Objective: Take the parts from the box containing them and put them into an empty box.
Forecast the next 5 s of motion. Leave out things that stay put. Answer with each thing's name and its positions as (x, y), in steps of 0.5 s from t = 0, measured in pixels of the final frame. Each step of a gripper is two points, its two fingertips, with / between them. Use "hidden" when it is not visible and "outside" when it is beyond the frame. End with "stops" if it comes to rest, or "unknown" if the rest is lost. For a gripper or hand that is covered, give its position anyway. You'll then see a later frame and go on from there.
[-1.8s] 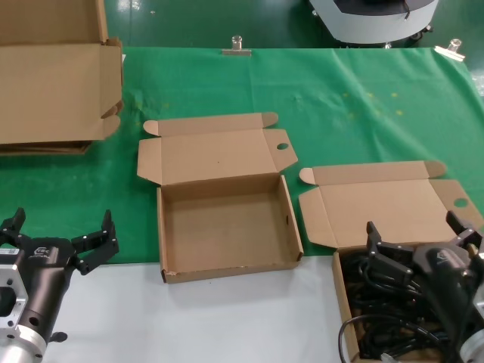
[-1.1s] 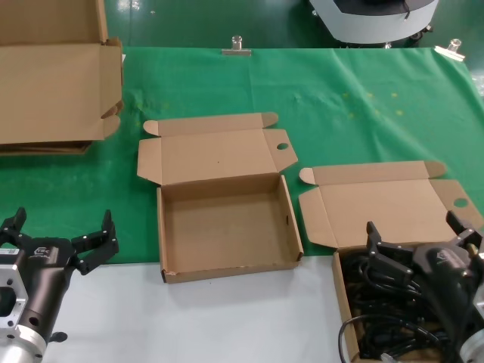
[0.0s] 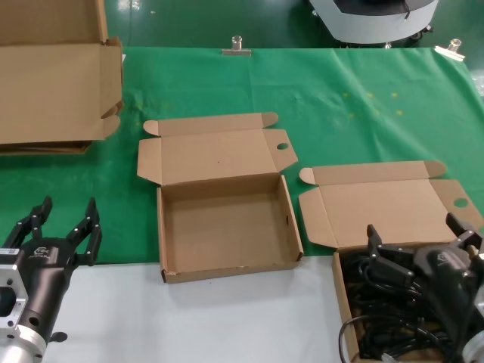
left gripper: (48, 197)/(92, 199) (55, 197)/(86, 198) (62, 196)/(80, 197) (67, 196)/(75, 196) stops
right gripper: (371, 225)/(449, 215) (374, 225)/(445, 200) (377, 225)/(441, 185) (385, 234)/(440, 179) (410, 281)/(448, 209) (434, 326)/(457, 245) (440, 340)/(455, 271) (436, 331)/(446, 283) (434, 323)/(441, 289) (432, 314)/(437, 294) (427, 303)/(430, 291)

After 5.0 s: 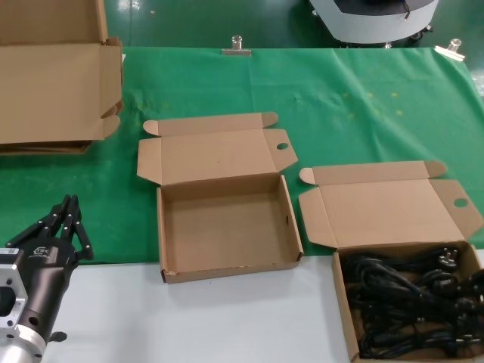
bundled black power cord: (414, 289) (388, 259) (355, 233) (289, 224) (242, 219) (221, 221) (215, 224) (219, 228) stops
left gripper: (67, 196)/(75, 196) (67, 196)/(75, 196) (67, 196)/(75, 196) (67, 196)/(75, 196) (67, 196)/(75, 196) (68, 196)/(75, 196) (68, 196)/(76, 196) (68, 196)/(76, 196) (68, 196)/(76, 196) (67, 196)/(76, 196) (53, 197)/(88, 198)
right gripper: (427, 303)/(430, 291) (402, 270)/(405, 259) (369, 242)/(371, 231) (303, 232)/(305, 221) (255, 226)/(256, 216) (232, 228)/(234, 218) (226, 231)/(228, 217) (231, 234)/(234, 213) (256, 228)/(267, 178) (276, 219)/(302, 156) (275, 217)/(314, 157)

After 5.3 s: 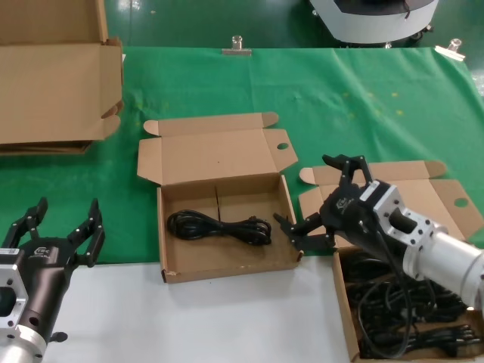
left gripper: (44, 198)/(95, 200) (29, 204)/(104, 206) (23, 208)/(108, 210) stops
right gripper: (275, 215)/(323, 157) (294, 212)/(352, 167) (321, 214)/(391, 183) (353, 219)/(429, 203) (369, 224)/(448, 214) stops

